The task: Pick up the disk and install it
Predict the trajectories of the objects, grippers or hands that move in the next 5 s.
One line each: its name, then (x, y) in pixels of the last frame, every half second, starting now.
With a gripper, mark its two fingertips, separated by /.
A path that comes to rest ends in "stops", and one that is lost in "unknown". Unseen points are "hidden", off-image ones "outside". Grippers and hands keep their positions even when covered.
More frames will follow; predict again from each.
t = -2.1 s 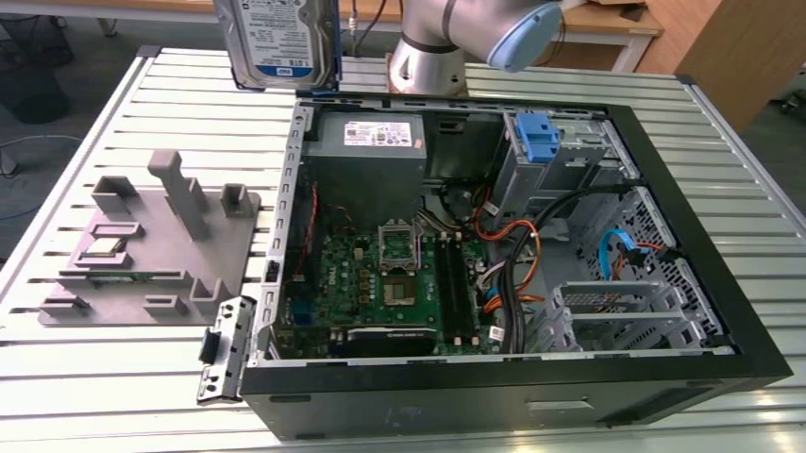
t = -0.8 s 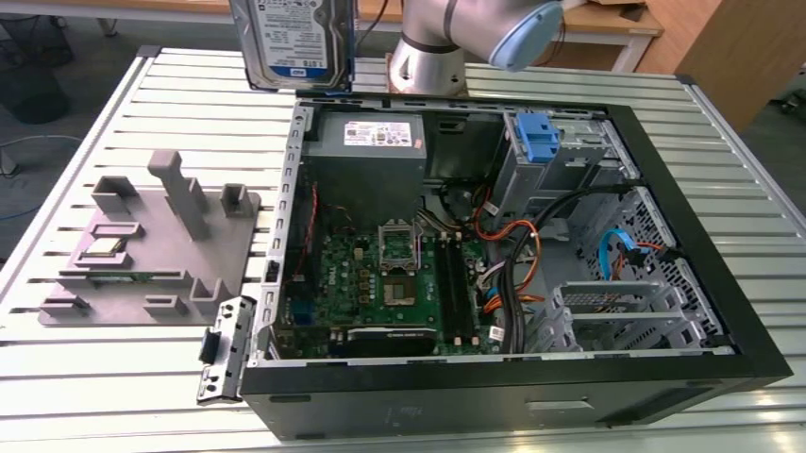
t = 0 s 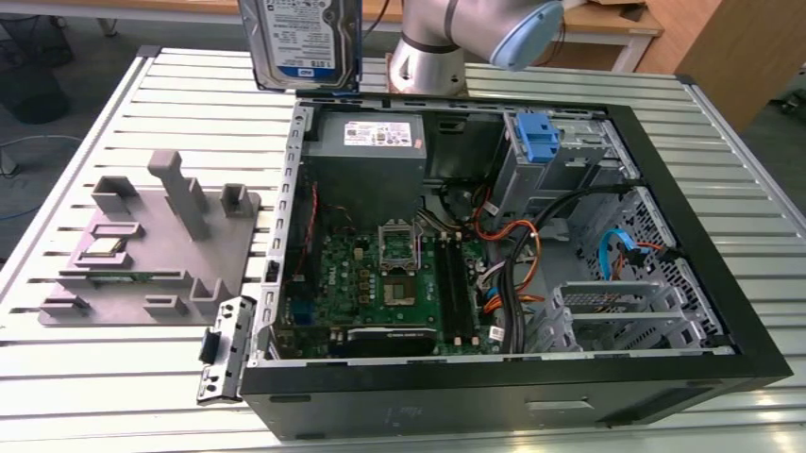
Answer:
hard disk in blue caddy: (301, 15) (307, 16) (313, 16) (323, 16) (336, 16) (352, 16) (370, 17) (388, 18) (405, 18) (419, 19) (429, 19)

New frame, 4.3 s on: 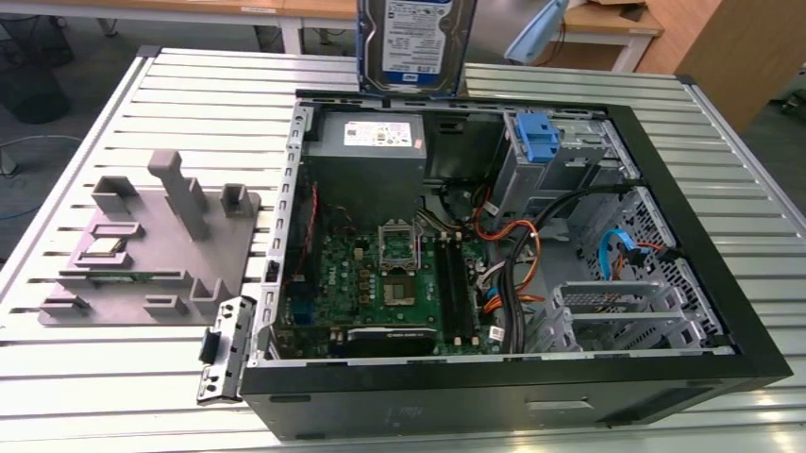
hard disk in blue caddy: (416, 19) (425, 19) (435, 19) (444, 20) (454, 20) (458, 24) (461, 31) (465, 42) (469, 52) (472, 62) (476, 72)
gripper: outside outside outside outside outside outside outside outside/(470, 2) outside/(473, 12) (472, 5)/(476, 23) (475, 14)/(479, 32)

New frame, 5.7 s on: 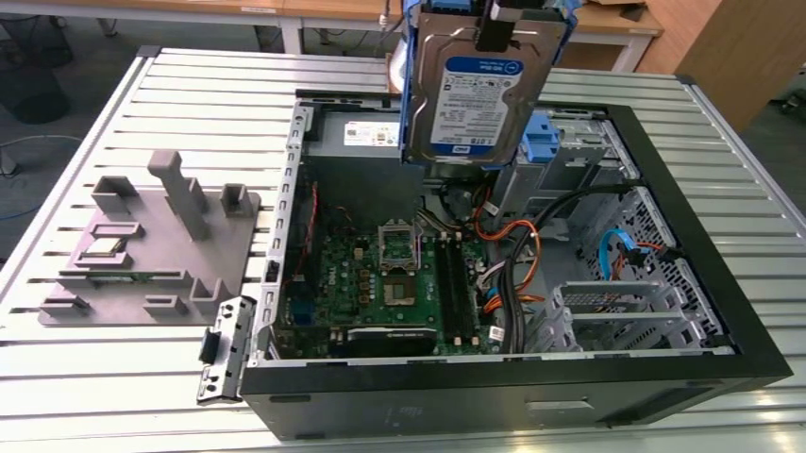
hard disk in blue caddy: (481, 86) (484, 96) (487, 106) (491, 116) (495, 127) (499, 139) (502, 148) (504, 151) (505, 153) stops
gripper: (479, 27)/(484, 47) (482, 36)/(487, 57) (485, 45)/(490, 67) (488, 55)/(493, 78) (492, 66)/(497, 90) (495, 77)/(501, 103) (498, 87)/(505, 114) (499, 90)/(505, 117) (499, 90)/(505, 117) (500, 92)/(506, 120) (501, 96)/(508, 124)

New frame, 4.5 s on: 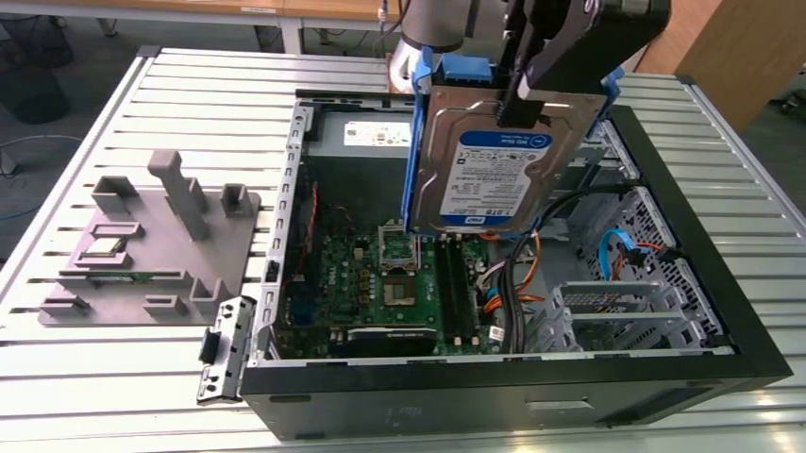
hard disk in blue caddy: (506, 155) (507, 159) (509, 163) (510, 167) (510, 167) (526, 168) (548, 170) (573, 171) (599, 172) (626, 173) (653, 174)
gripper: (500, 92)/(506, 120) (501, 96)/(508, 124) (503, 101)/(510, 130) (504, 105)/(511, 135) (505, 106)/(512, 135) (520, 106)/(528, 136) (544, 107)/(554, 136) (571, 108)/(582, 137) (601, 109)/(614, 138) (632, 111)/(646, 139) (661, 112)/(676, 140)

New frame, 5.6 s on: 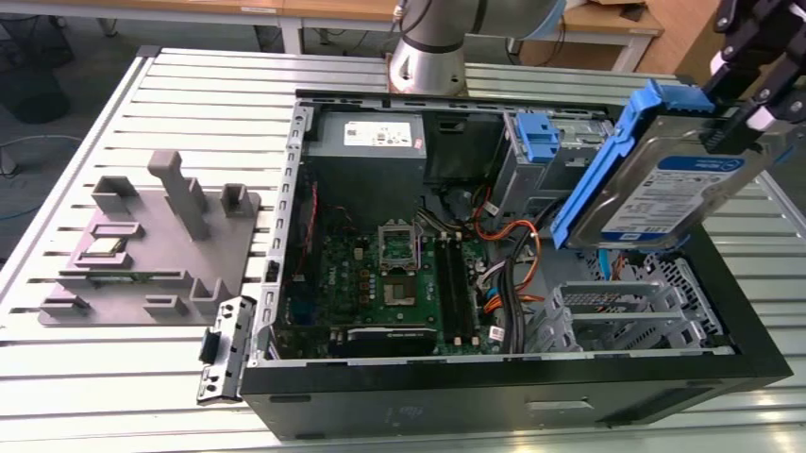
hard disk in blue caddy: (684, 176) (696, 178) (707, 182) (716, 192) (718, 196) (719, 197) (716, 202) (714, 208) (712, 214) (708, 222) (703, 229)
gripper: (696, 113)/(714, 142) (714, 114)/(733, 142) (726, 118)/(745, 147) (736, 128)/(756, 157) (740, 132)/(761, 162) (740, 132)/(760, 163) (737, 138)/(757, 169) (734, 146)/(754, 176) (735, 152)/(755, 183) (731, 163)/(750, 193) (725, 172)/(744, 202)

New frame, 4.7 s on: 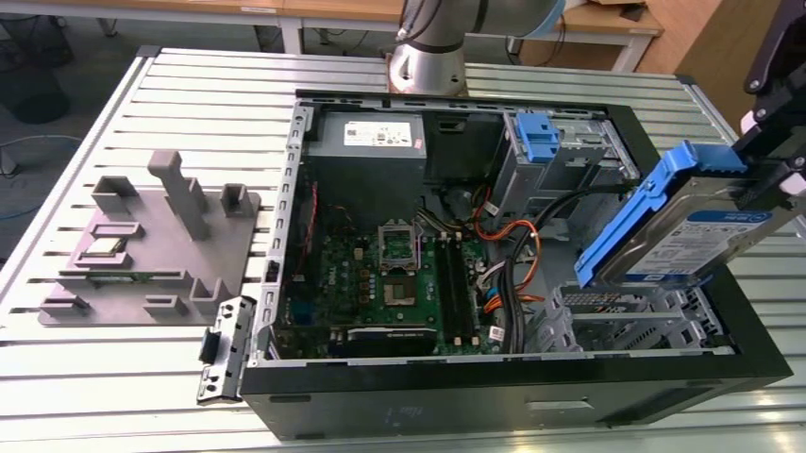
hard disk in blue caddy: (707, 225) (701, 231) (695, 236) (689, 242) (686, 244) (683, 246) (680, 248) stops
gripper: (728, 167)/(747, 198) (723, 175)/(741, 205) (716, 183)/(734, 213) (712, 187)/(729, 217) (710, 189)/(727, 219) (707, 193)/(724, 223) (705, 196)/(722, 226) (703, 199)/(720, 229) stops

